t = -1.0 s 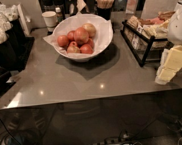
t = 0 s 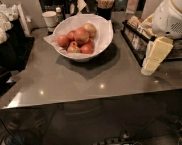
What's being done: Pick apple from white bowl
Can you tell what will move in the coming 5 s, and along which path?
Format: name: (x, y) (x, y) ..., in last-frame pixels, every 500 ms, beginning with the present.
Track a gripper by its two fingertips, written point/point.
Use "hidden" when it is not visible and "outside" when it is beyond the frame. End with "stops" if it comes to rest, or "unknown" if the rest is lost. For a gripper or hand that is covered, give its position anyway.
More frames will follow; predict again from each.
robot gripper: (146, 72)/(142, 25) (145, 72)/(142, 25) (133, 64)/(129, 21) (119, 56)/(113, 15) (112, 53)/(105, 14) (107, 49)/(99, 11) (98, 43)/(87, 6) (95, 41)/(86, 9) (92, 40)/(86, 12) (93, 41)/(86, 12) (92, 40)/(85, 13)

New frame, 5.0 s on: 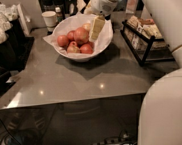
robot gripper: (92, 40)/(85, 13) (90, 41)/(83, 15) (87, 42)/(81, 17) (85, 43)/(79, 20) (83, 44)/(78, 22) (83, 45)/(78, 23) (82, 47)/(77, 25) (81, 47)/(77, 26) (81, 48)/(78, 27) (82, 48)/(80, 29) (82, 46)/(80, 29)

